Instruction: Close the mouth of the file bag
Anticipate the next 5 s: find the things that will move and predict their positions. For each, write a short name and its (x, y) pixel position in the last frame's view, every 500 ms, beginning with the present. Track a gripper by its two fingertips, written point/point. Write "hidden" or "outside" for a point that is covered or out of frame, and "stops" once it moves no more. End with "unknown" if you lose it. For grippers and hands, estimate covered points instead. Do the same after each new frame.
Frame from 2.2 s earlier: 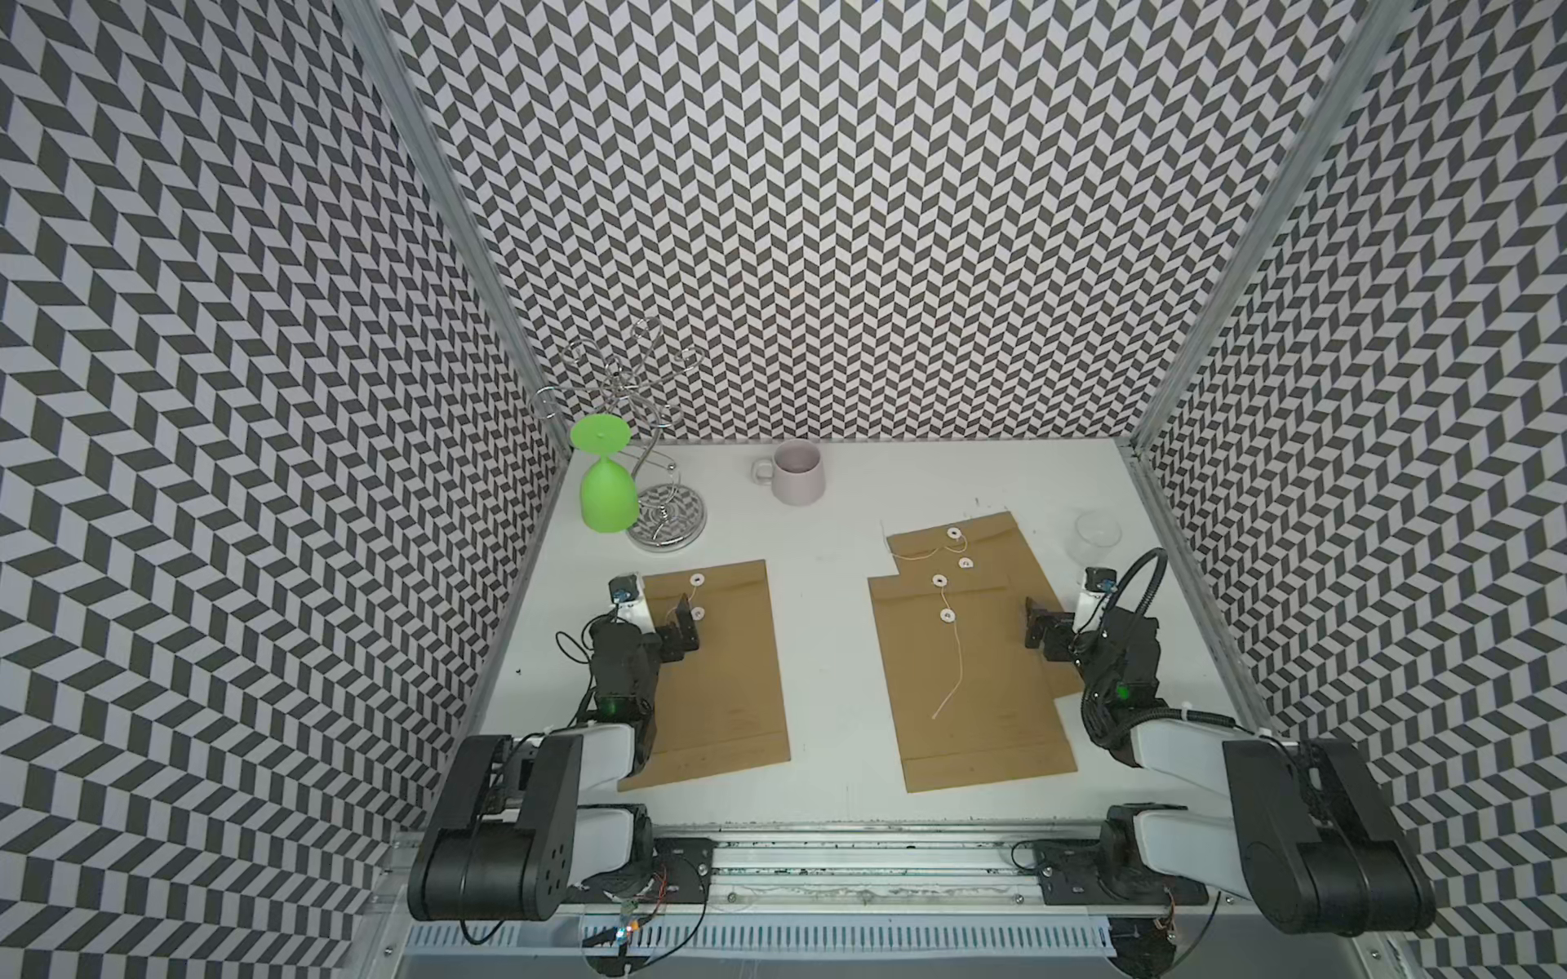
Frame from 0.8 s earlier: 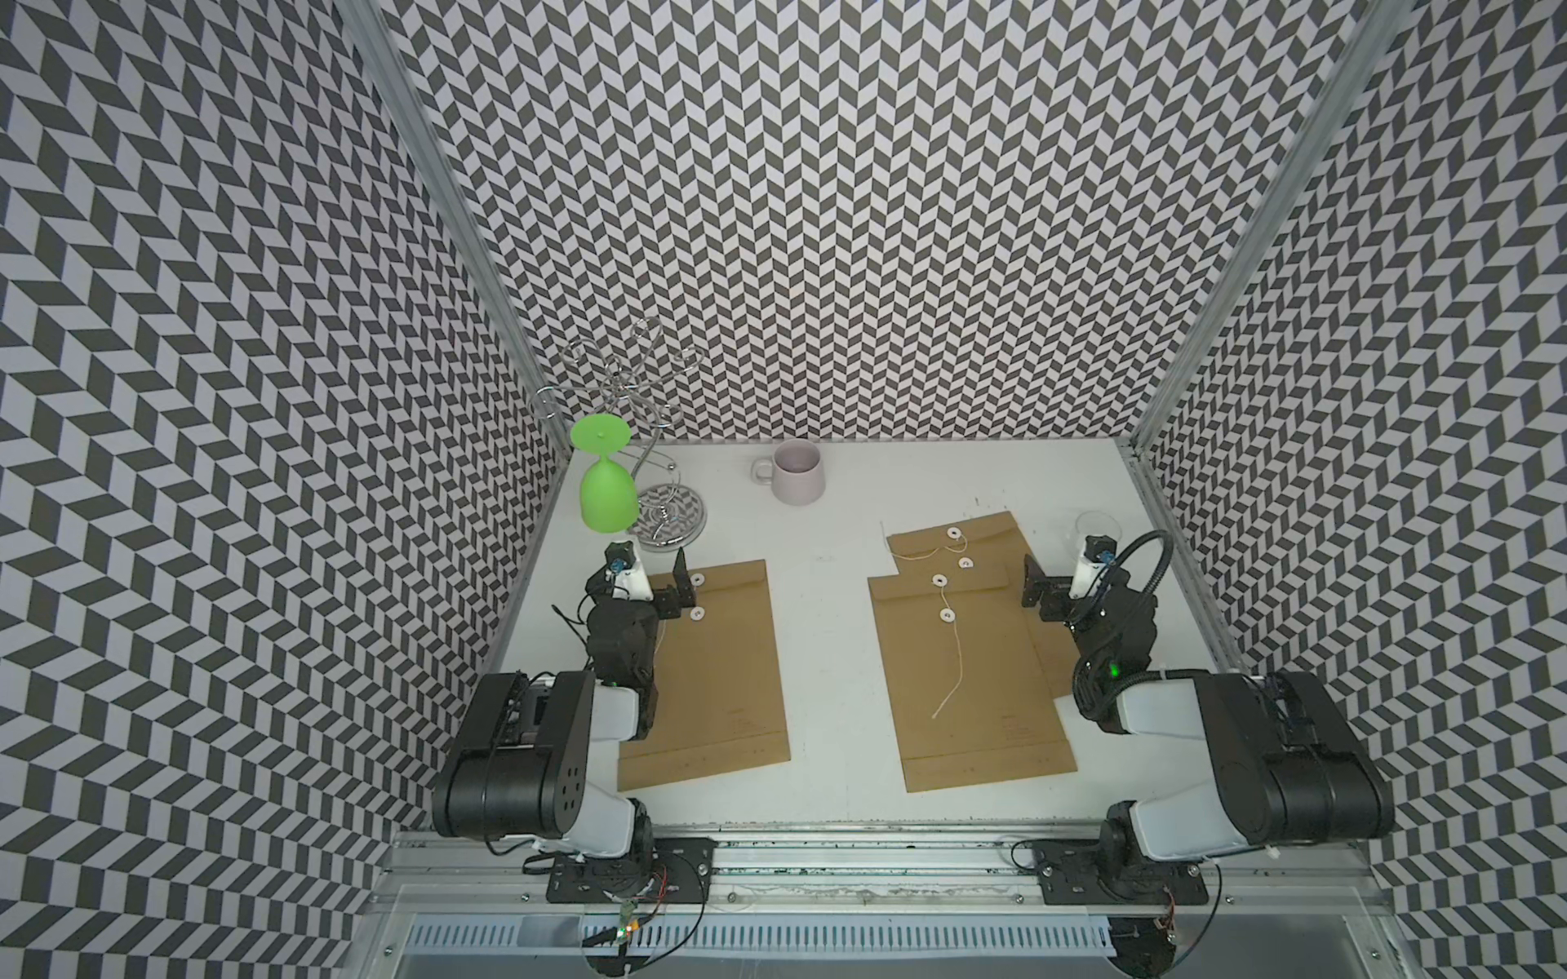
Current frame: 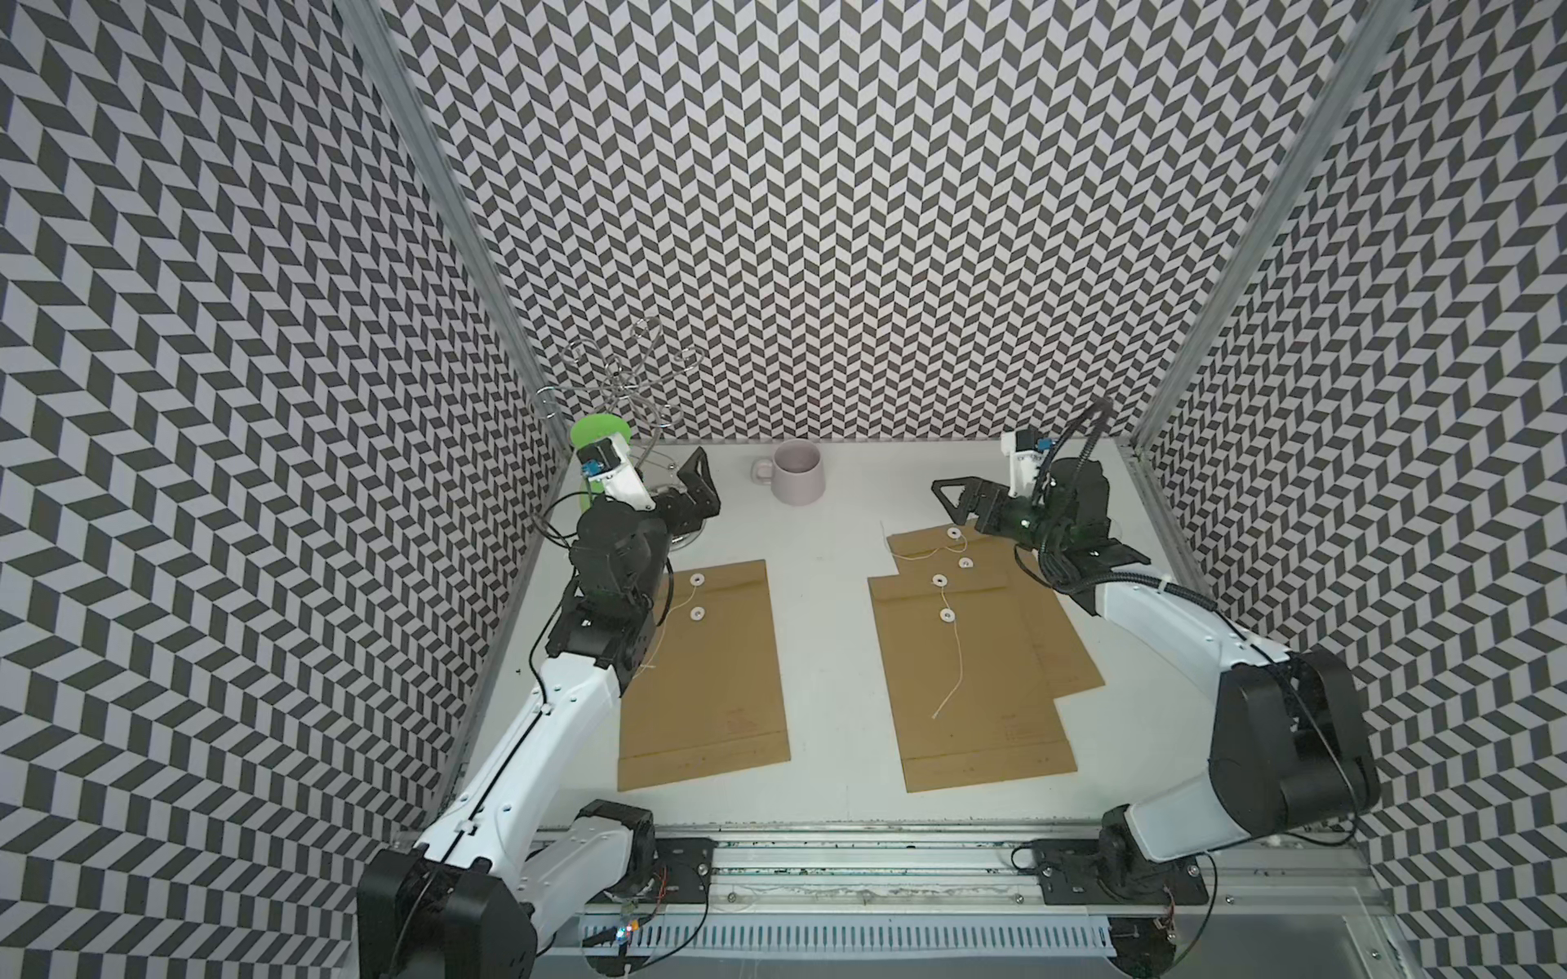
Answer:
brown string-tie file bag: (967, 673) (967, 673) (967, 673) (964, 672) (949, 671) (920, 667) (901, 660) (906, 627) (908, 558) (895, 513) (884, 500)
robot's left gripper: (642, 470)/(703, 452) (748, 472)/(806, 472) (855, 583)/(903, 585) (874, 642)/(914, 636) (859, 638)/(896, 627) (831, 615)/(866, 603) (827, 623)/(861, 610) (794, 557)/(820, 543) (759, 538)/(774, 525) (789, 510)/(803, 517) (804, 496)/(811, 502)
robot's right gripper: (931, 485)/(964, 493) (964, 513)/(996, 527) (1011, 600)/(1052, 630) (1000, 614)/(1041, 642) (985, 629)/(1022, 652) (944, 627)/(967, 641) (959, 634)/(965, 638) (962, 604)/(962, 604) (959, 524)/(960, 524) (963, 494)/(964, 494) (970, 488)/(970, 488)

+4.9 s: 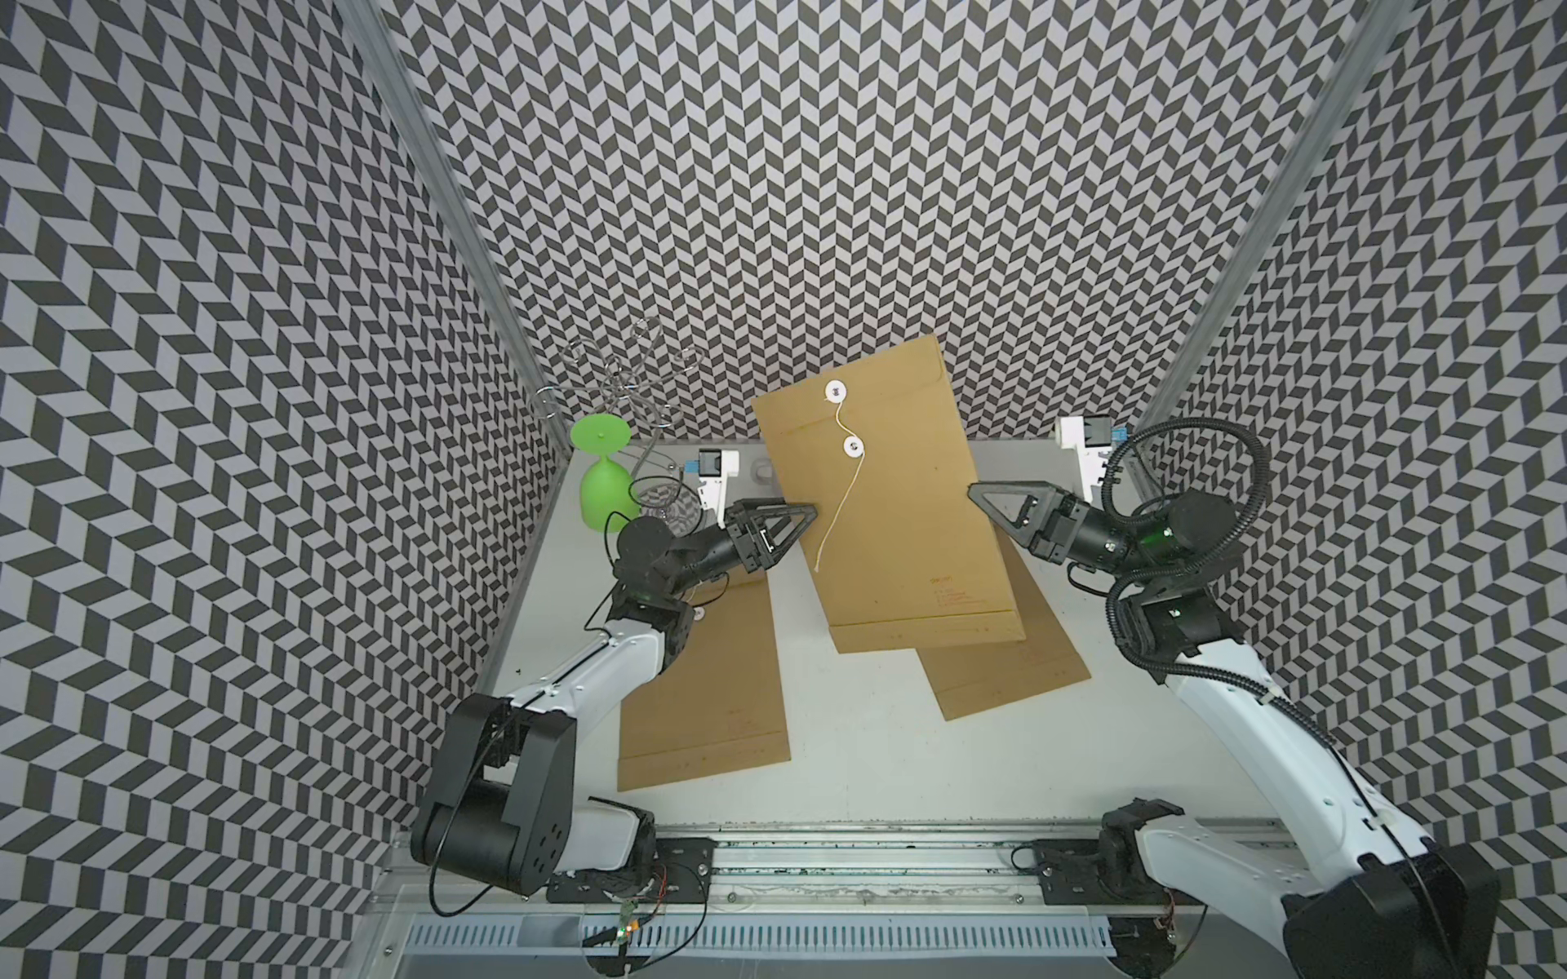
brown string-tie file bag: (886, 502) (879, 494) (855, 487) (862, 497) (898, 515) (895, 520) (878, 520) (832, 477) (817, 465) (833, 447) (841, 438)
robot's left gripper: (803, 500)/(814, 510) (781, 471)/(781, 471) (784, 466)/(784, 467) (802, 485)/(801, 486) (806, 487)/(806, 489) (825, 471)/(817, 510) (831, 482)/(831, 483) (784, 439)/(784, 440) (765, 420)/(765, 421) (824, 422)/(825, 422) (838, 416)/(839, 416)
robot's right gripper: (969, 489)/(968, 488) (969, 492)/(968, 490) (965, 472)/(984, 459) (946, 482)/(967, 464) (951, 502)/(950, 497) (950, 516)/(949, 515) (939, 521)/(939, 520) (921, 489)/(925, 482) (887, 537)/(906, 528) (838, 537)/(858, 525) (845, 518)/(857, 510)

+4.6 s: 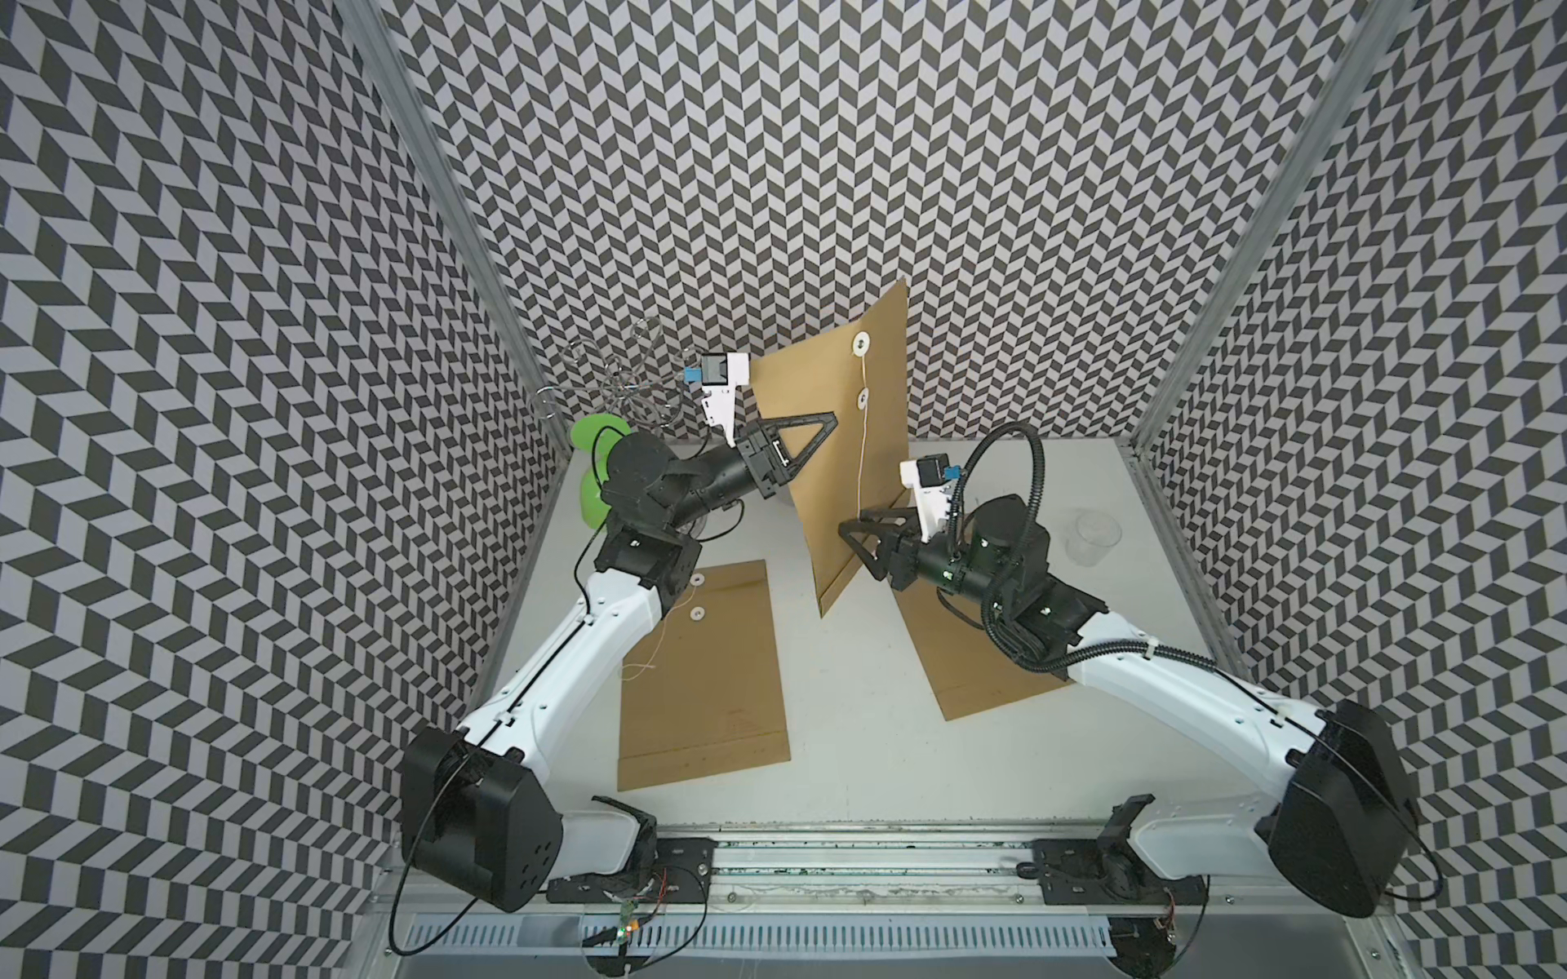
brown string-tie file bag: (840, 441) (842, 437) (844, 434) (848, 436) (838, 447) (826, 465) (830, 476) (831, 483) (830, 494) (825, 482) (836, 470)
robot's left gripper: (833, 417)/(834, 417) (840, 414)/(840, 414) (841, 412)/(842, 412) (845, 413)/(845, 413) (818, 415)/(819, 416) (806, 435)/(808, 435) (807, 441)/(808, 441) (807, 448)/(809, 449) (810, 458)/(811, 459) (812, 468)/(813, 469) (811, 420)/(813, 421)
robot's right gripper: (839, 528)/(859, 517) (849, 513)/(859, 506) (850, 509)/(861, 503) (854, 507)/(855, 507) (885, 509)/(886, 508) (937, 475)/(938, 474) (935, 466)/(936, 466) (966, 407)/(967, 407) (975, 369)/(977, 369) (964, 378)/(966, 378) (885, 547)/(908, 529)

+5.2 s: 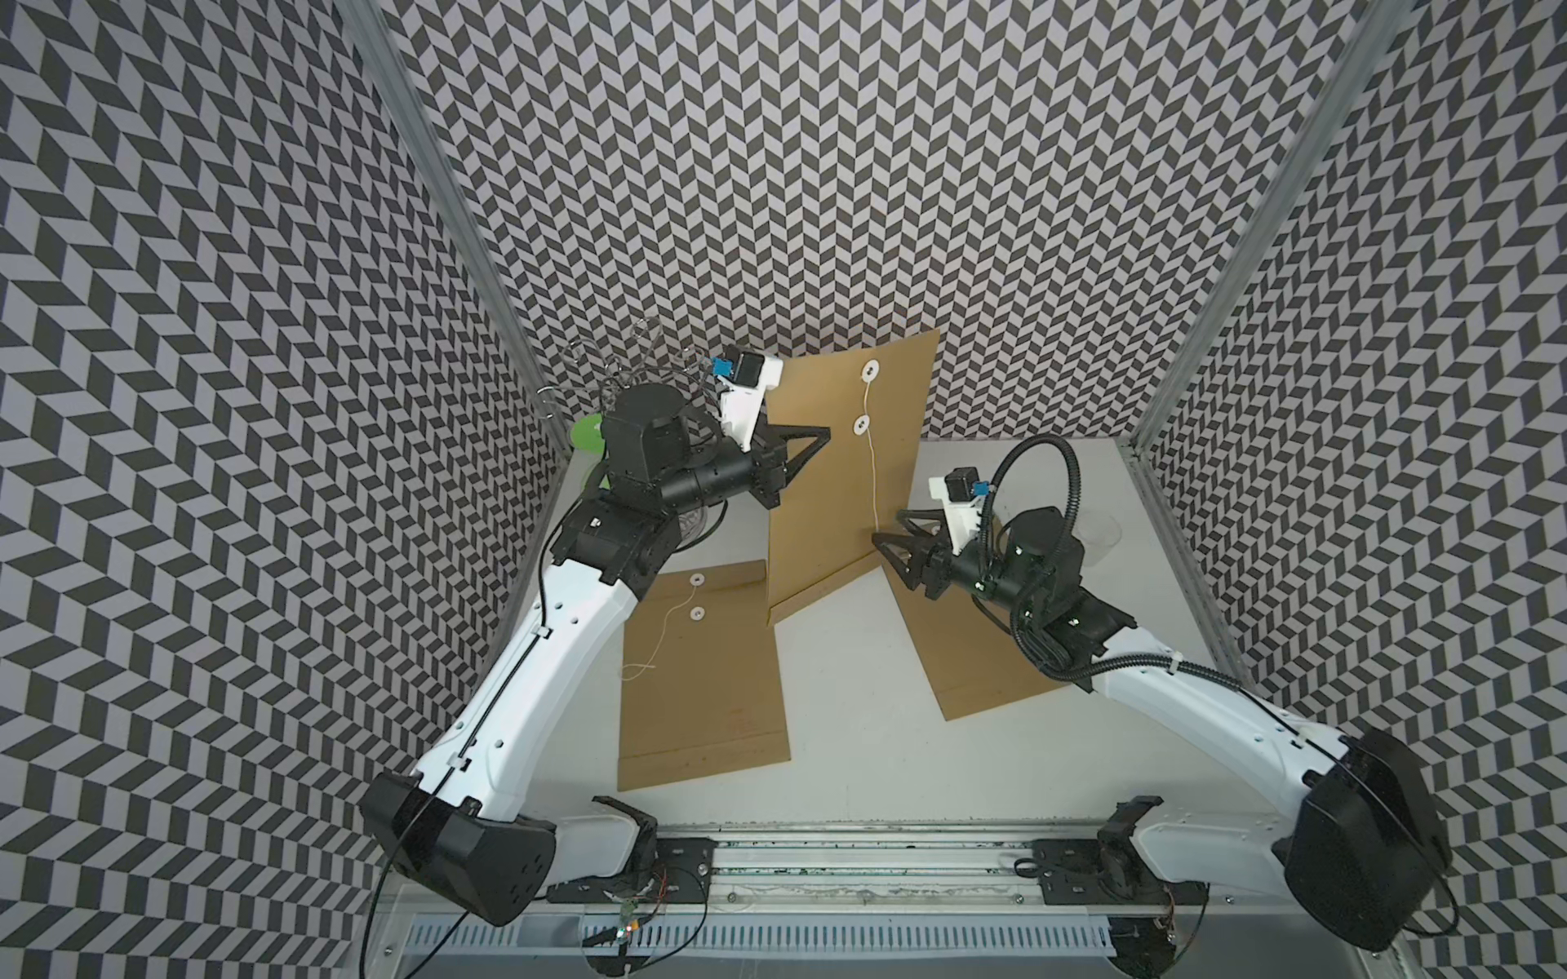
brown string-tie file bag: (845, 467) (862, 460) (859, 456) (838, 470) (831, 514) (836, 533) (842, 515) (848, 498) (852, 487) stops
robot's left gripper: (827, 432)/(828, 433) (867, 445)/(869, 446) (870, 440)/(871, 441) (823, 434)/(824, 434) (822, 474)/(824, 475) (829, 487)/(831, 488) (837, 485)/(838, 486) (829, 466)/(830, 466) (831, 445)/(832, 446) stops
robot's right gripper: (872, 537)/(895, 517) (875, 513)/(896, 497) (889, 498)/(890, 497) (900, 481)/(902, 480) (938, 411)/(940, 411) (907, 409)/(908, 408) (833, 444)/(834, 444) (807, 476)/(808, 475) (828, 494)/(829, 494) (865, 490)/(865, 490) (885, 479)/(885, 478)

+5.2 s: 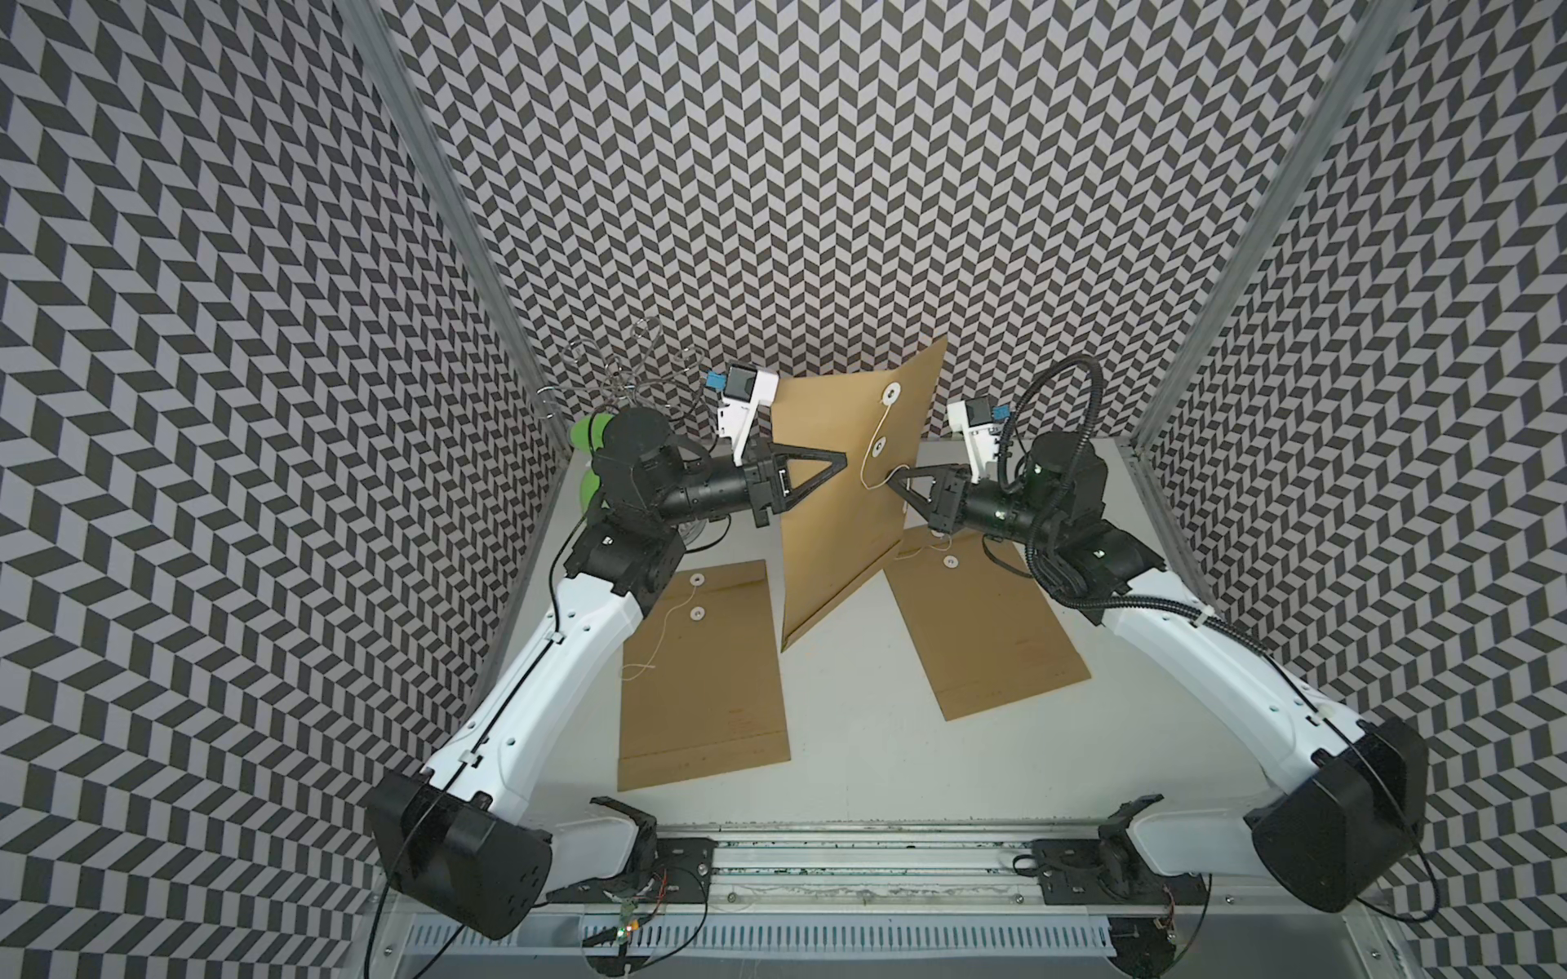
brown string-tie file bag: (852, 485) (852, 489) (850, 499) (847, 510) (848, 516) (849, 523) (845, 531) (839, 541) (834, 551) (851, 572) (853, 576)
robot's left gripper: (844, 459)/(845, 460) (850, 467)/(850, 468) (851, 474)/(851, 475) (847, 488)/(847, 489) (843, 483)/(844, 484) (833, 477)/(834, 477) (828, 479)/(829, 479) (812, 465)/(812, 464) (816, 486)/(817, 485) (838, 507)/(838, 506) (840, 511)/(841, 510)
robot's right gripper: (889, 476)/(889, 476) (905, 466)/(905, 466) (917, 457)/(917, 457) (934, 428)/(935, 428) (924, 422)/(926, 422) (917, 432)/(919, 432) (920, 428)/(922, 428) (908, 448)/(909, 447) (906, 427)/(908, 426) (893, 421)/(895, 420) (856, 435)/(858, 434)

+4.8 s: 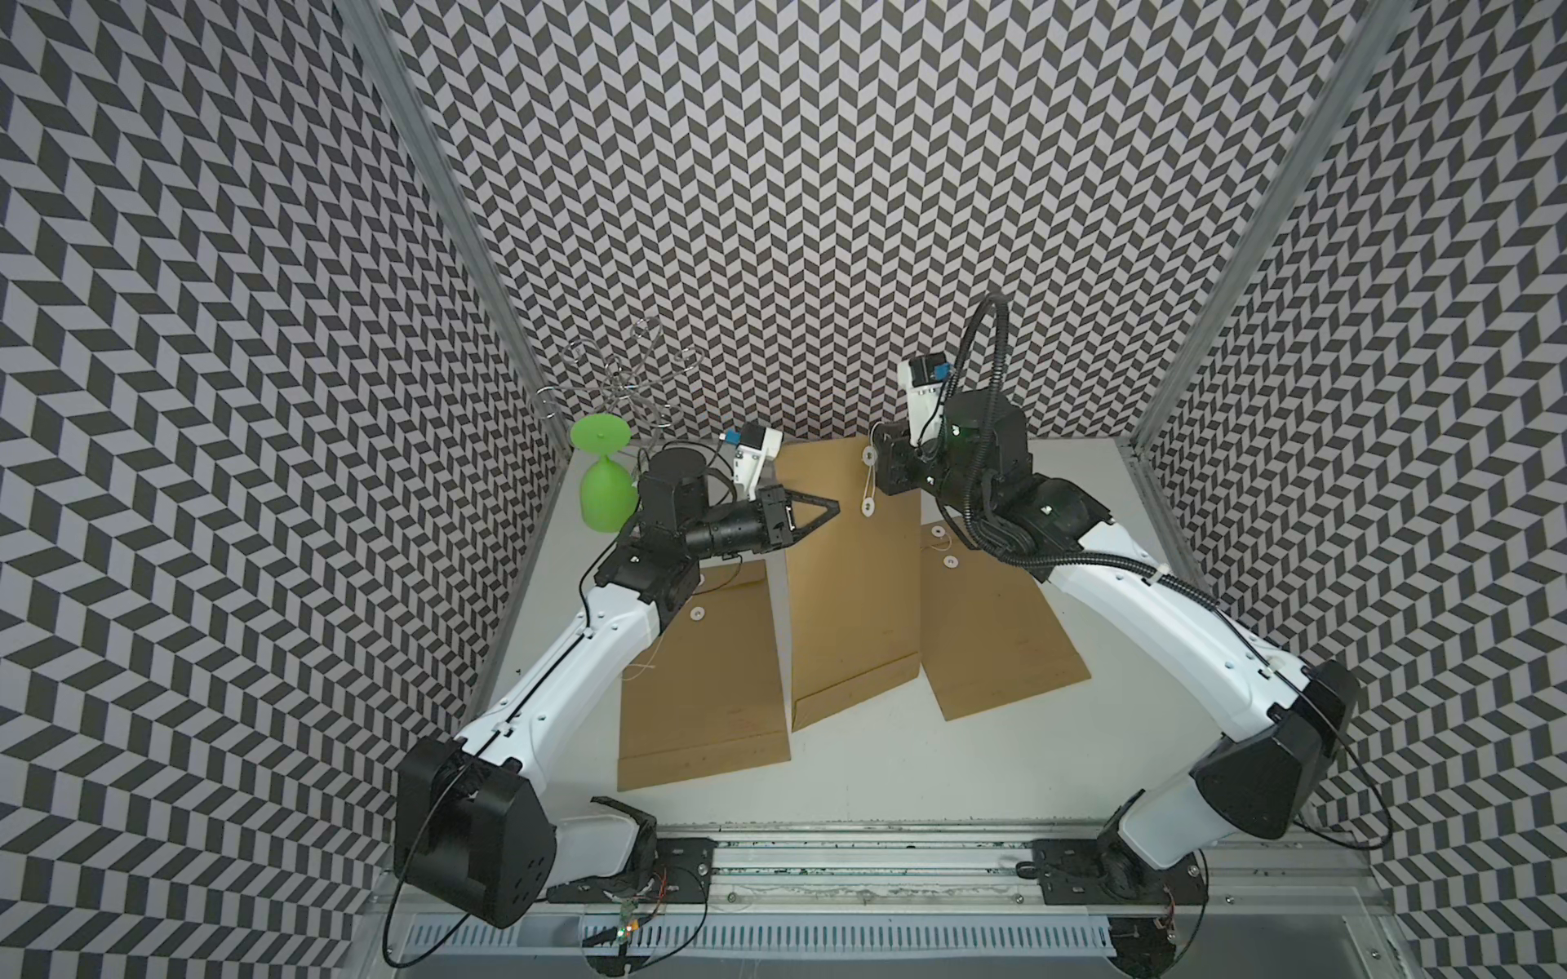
brown string-tie file bag: (852, 575) (854, 578) (842, 559) (830, 536) (822, 514) (816, 505) (817, 508) (820, 514) (824, 527) (829, 542) (834, 555)
robot's left gripper: (838, 508)/(838, 508) (840, 509)/(841, 508) (826, 497)/(827, 496) (812, 475)/(812, 475) (802, 459)/(803, 458) (802, 451)/(802, 451) (806, 457)/(806, 456) (806, 461)/(807, 461) (805, 473)/(805, 472) (811, 481)/(811, 481) (823, 493)/(824, 492)
robot's right gripper: (872, 429)/(874, 428) (826, 453)/(828, 452) (810, 465)/(812, 464) (807, 490)/(809, 489) (815, 524)/(816, 523) (827, 527)/(829, 527) (867, 495)/(869, 495) (876, 465)/(878, 465) (887, 435)/(888, 435) (881, 428)/(883, 428) (857, 436)/(859, 435)

